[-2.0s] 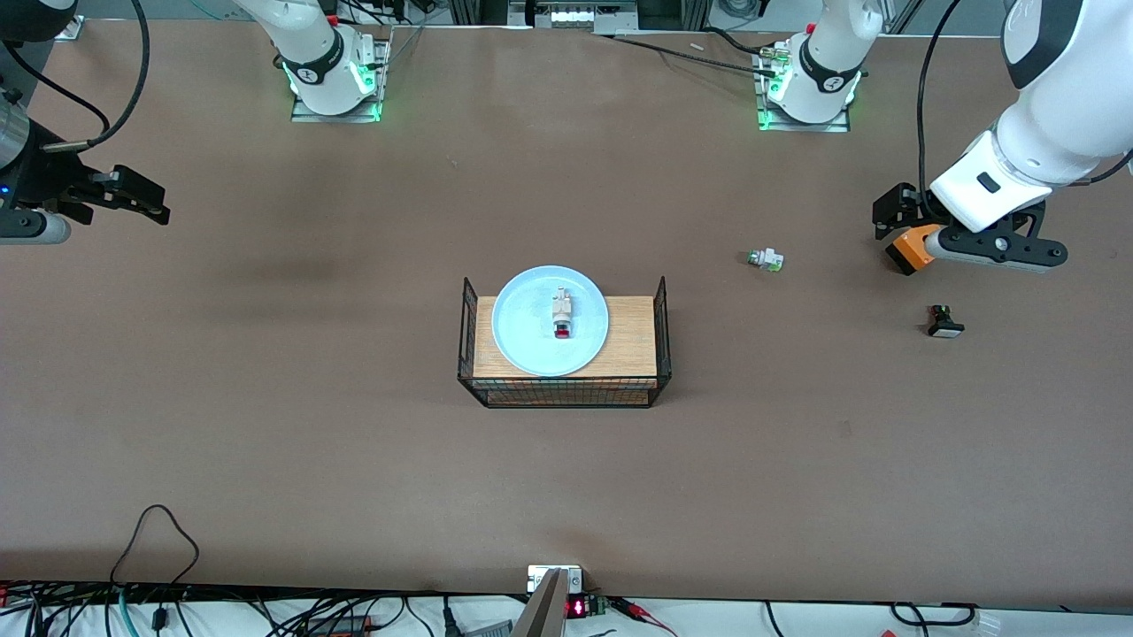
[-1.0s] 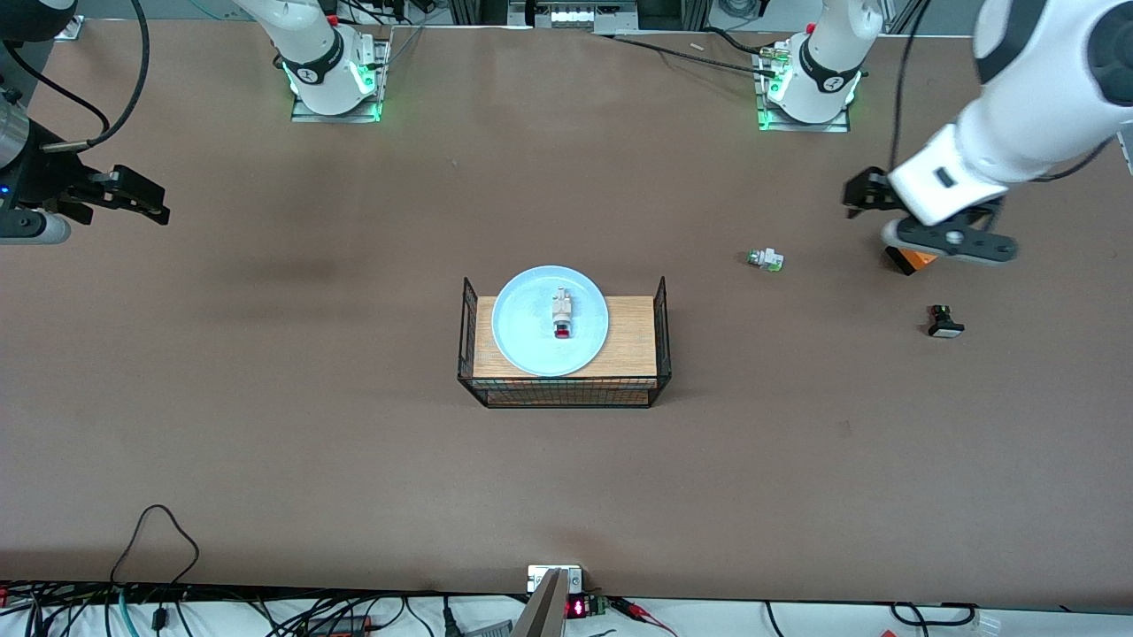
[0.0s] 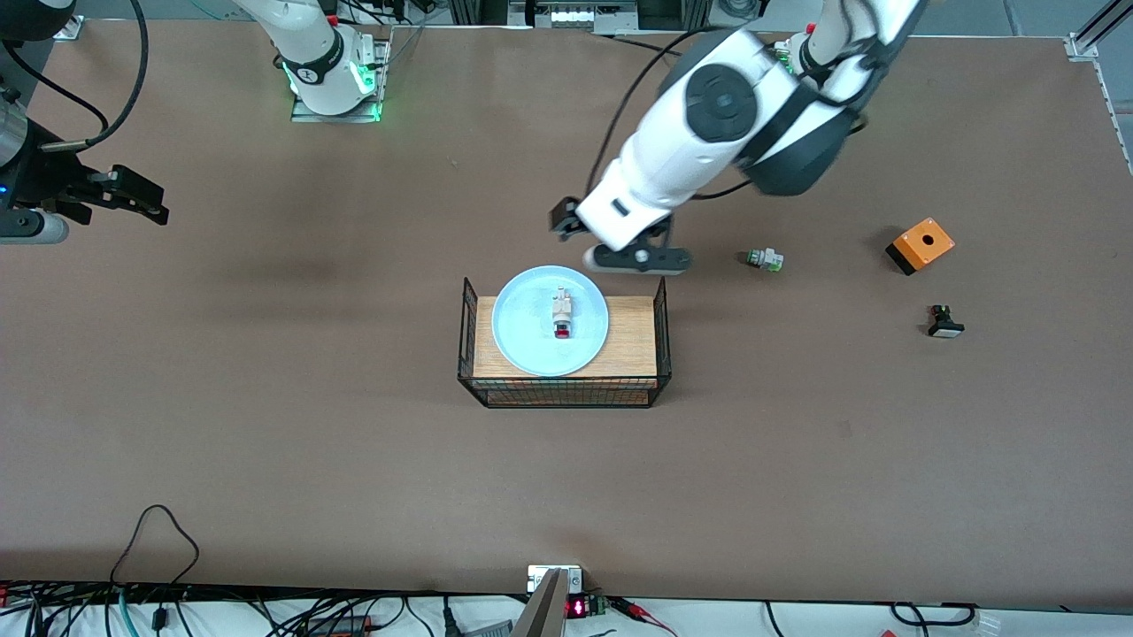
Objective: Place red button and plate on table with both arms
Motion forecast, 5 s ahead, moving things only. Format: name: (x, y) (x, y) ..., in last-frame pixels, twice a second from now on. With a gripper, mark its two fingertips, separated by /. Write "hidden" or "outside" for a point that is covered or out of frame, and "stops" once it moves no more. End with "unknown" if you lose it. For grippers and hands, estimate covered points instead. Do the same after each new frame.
red button: (561, 313) (561, 313) (561, 313) (595, 305) (631, 295) (666, 287) hidden (850, 350) (839, 350) (838, 341) (837, 338)
robot's left gripper: (566, 233)/(623, 237) (542, 282)/(596, 283) (530, 300)/(581, 300) (540, 307)/(570, 306) (562, 309)/(581, 308) (653, 274)/(675, 273) (799, 310)/(821, 312) (842, 340)/(860, 344) (836, 344)/(865, 350) (829, 335)/(881, 346) (869, 288)/(934, 301)
robot's right gripper: (91, 218)/(162, 218) (94, 221)/(164, 222) (95, 223)/(165, 223) (98, 224)/(167, 224) (99, 226)/(169, 226) (115, 225)/(182, 228) (330, 224)/(385, 247) (438, 230)/(479, 267) (494, 260)/(523, 302) (502, 267)/(526, 302) (510, 279)/(520, 294)

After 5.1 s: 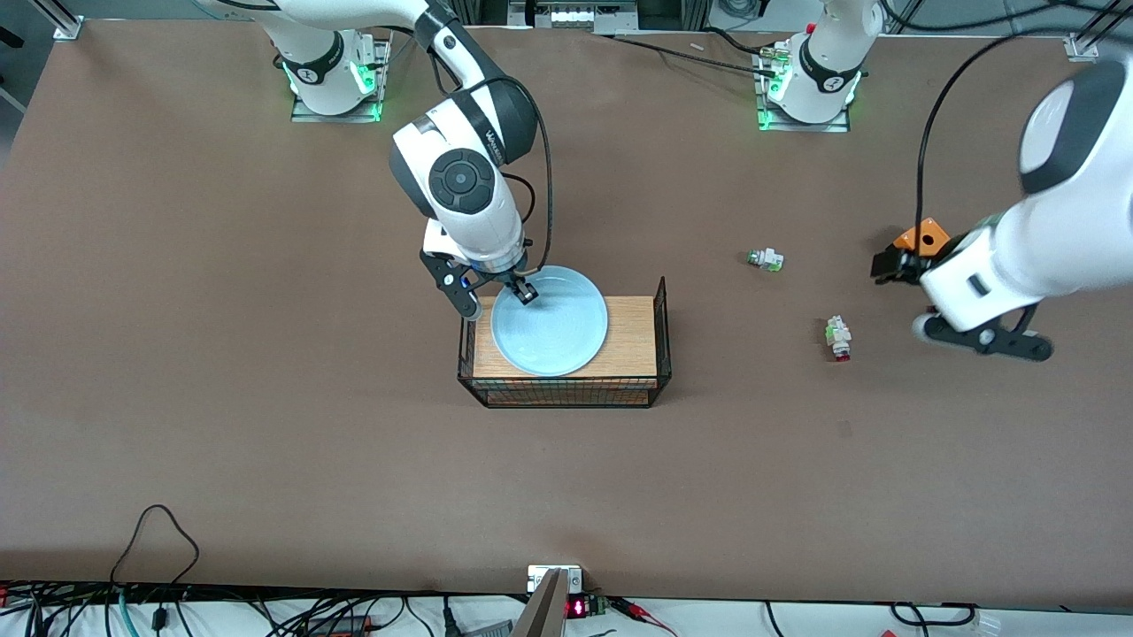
light blue plate: (551, 320) (551, 308) (542, 254) (377, 310) (291, 309) (287, 308) (304, 300) stops
robot's left gripper: (879, 277)/(947, 290) (888, 265)/(957, 271) (894, 241)/(961, 245) stops
robot's right gripper: (512, 283)/(518, 291) (515, 268)/(516, 270) (497, 206)/(499, 207) (329, 275)/(331, 276) (197, 283)/(199, 283) (229, 305)/(230, 305) (256, 297)/(258, 297) (236, 295)/(256, 295) (172, 284)/(230, 282) (75, 259)/(147, 261) (86, 251)/(154, 253)

